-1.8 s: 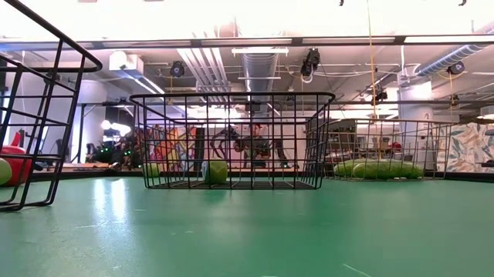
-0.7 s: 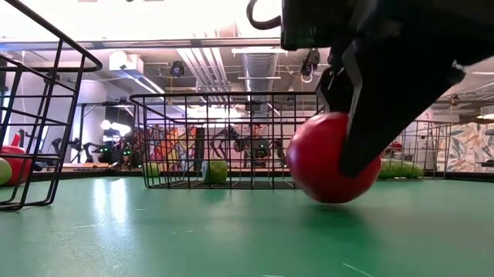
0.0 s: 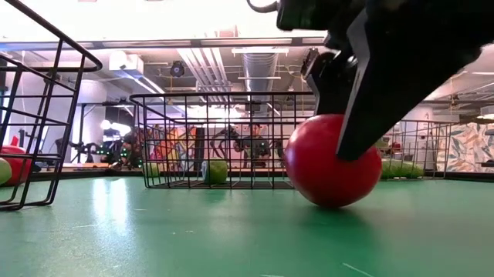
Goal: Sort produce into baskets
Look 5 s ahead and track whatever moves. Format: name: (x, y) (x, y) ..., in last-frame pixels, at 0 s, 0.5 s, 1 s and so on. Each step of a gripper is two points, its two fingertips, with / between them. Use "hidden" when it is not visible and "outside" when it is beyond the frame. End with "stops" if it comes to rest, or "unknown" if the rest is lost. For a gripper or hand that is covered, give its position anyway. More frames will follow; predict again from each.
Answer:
red tomato: (333, 161) (305, 162) (289, 163) (315, 163) (342, 162) (331, 151) (285, 98) (239, 44) (202, 2) hidden hidden
robot's left gripper: outside (242, 5)/outside (289, 68)/(319, 27) (299, 128)/(338, 128) (304, 150)/(345, 163) (308, 173)/(353, 196) (320, 174)/(373, 194) (299, 174)/(328, 193) outside outside outside
robot's right gripper: (348, 161)/(316, 157) outside/(357, 45) outside outside outside/(490, 41) (388, 157)/(389, 149) (352, 138)/(353, 146) (361, 147)/(359, 151) (372, 152)/(367, 153) (370, 152)/(365, 152) (376, 155)/(368, 155)

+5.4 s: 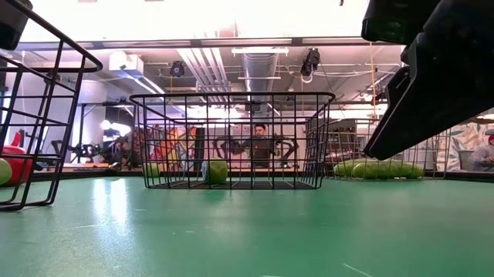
green lime: (2, 171) (2, 171) (2, 171) (2, 171) (3, 171) (27, 173) (61, 174) (65, 175) (69, 176) stops
black wire basket: (232, 141) (232, 141) (232, 141) (232, 141) (233, 141) (237, 141) (242, 141) stops
robot's left gripper: outside outside (56, 92)/(52, 96) (19, 127)/(2, 133) (12, 151)/outside (8, 173)/outside outside outside (47, 70)/(24, 48) outside outside
robot's right gripper: (378, 159)/(369, 156) (384, 162)/(372, 159) (385, 161)/(372, 159) (370, 163)/(368, 164) (357, 158)/(367, 164) (359, 160)/(367, 164) (371, 168)/(376, 169) (371, 168)/(377, 169) (370, 169)/(376, 169) (387, 165)/(389, 171) outside

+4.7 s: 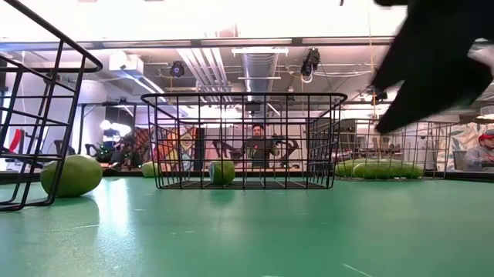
robot's left gripper: outside outside outside outside (115, 95)/(129, 98) (88, 109)/(112, 110) (83, 139)/(116, 140) (82, 151)/(114, 153) (78, 162)/(107, 164) (84, 144)/(110, 140) (87, 150)/(117, 133)
robot's right gripper: (381, 104)/(382, 138) outside outside outside outside outside outside outside outside outside outside

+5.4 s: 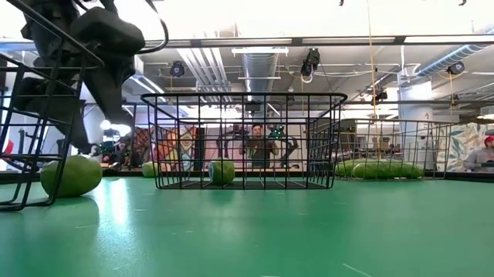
green lime: (71, 176) (71, 176) (71, 176) (78, 174) (84, 173) (85, 174) (83, 174) (77, 173) stops
black wire basket: (39, 112) (39, 112) (37, 109) (38, 109) (47, 113) (57, 118) stops
robot's left gripper: (85, 147)/(116, 127) (77, 145)/(84, 137) (84, 127)/(85, 127) (68, 165)/(68, 165) (92, 168)/(92, 168) (115, 141)/(115, 141) (93, 159)/(93, 159) (93, 165)/(93, 165) (95, 148)/(100, 145) (68, 161)/(94, 156) (69, 179)/(94, 179)

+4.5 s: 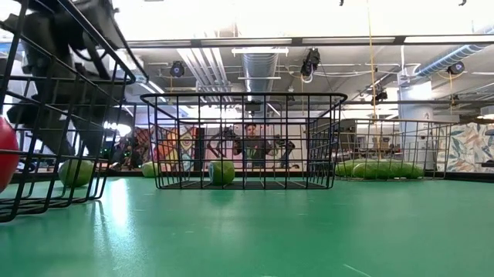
green lime: (76, 172) (76, 172) (68, 146) (118, 76) (180, 73) (220, 124) (219, 147) (205, 148) (193, 166) (188, 172) (188, 172)
robot's left gripper: (68, 161)/(94, 156) (69, 179)/(94, 179) (69, 180)/(84, 180) (131, 54)/(147, 38) (195, 99)/(213, 93) (213, 132)/(232, 130) (214, 157)/(233, 157) (208, 139)/(233, 140) (189, 96)/(208, 99) (166, 103)/(184, 108) (161, 111)/(177, 117)
robot's right gripper: outside outside outside outside outside outside outside outside outside outside outside/(444, 68)

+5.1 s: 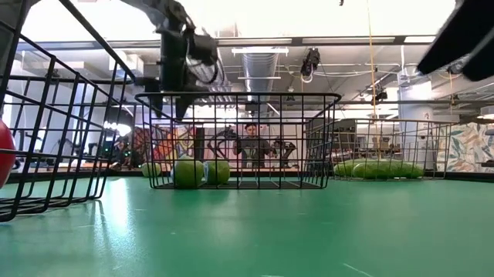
green lime: (152, 169) (152, 169) (152, 169) (152, 169) (146, 169) (136, 169) (131, 169) (131, 169) (131, 169) (130, 169) (125, 169)
black wire basket: (57, 118) (57, 118) (57, 118) (55, 117) (55, 116) (54, 115) (53, 113) (49, 110) (44, 108) (39, 106) (33, 104)
robot's left gripper: (160, 119)/(177, 123) (147, 144)/(166, 145) (142, 146)/(161, 146) (147, 149)/(164, 147) (141, 155)/(158, 156) (142, 159)/(158, 161) (139, 159)/(158, 163) (128, 158)/(143, 165) (128, 160)/(139, 165) (130, 163)/(135, 166) (127, 165)/(129, 166)
robot's right gripper: (483, 74)/(430, 71) (423, 81)/(401, 76) (396, 98)/(383, 99) (379, 117)/(370, 116) (368, 126)/(359, 123) (364, 137)/(356, 132) (370, 143)/(360, 137) (375, 147)/(363, 141) (372, 147)/(362, 140) (376, 155)/(366, 146) (380, 162)/(370, 153)

